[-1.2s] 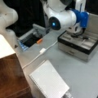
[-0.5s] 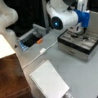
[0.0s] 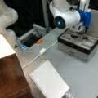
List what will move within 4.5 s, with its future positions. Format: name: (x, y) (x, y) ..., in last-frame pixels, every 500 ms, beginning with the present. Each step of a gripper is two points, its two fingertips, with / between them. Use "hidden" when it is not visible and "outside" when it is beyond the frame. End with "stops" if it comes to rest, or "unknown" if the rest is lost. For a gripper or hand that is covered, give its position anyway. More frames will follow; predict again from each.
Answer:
gray jewelry box lid: (88, 20) (89, 19) (90, 18) stops
gripper: (86, 18)/(89, 7) (88, 16)/(91, 4) (87, 16)/(90, 4) (83, 17)/(86, 4) (78, 20)/(81, 7) (73, 24)/(77, 10) (65, 28)/(72, 15) (59, 34)/(66, 22) (53, 39)/(62, 29) (51, 44)/(60, 35)

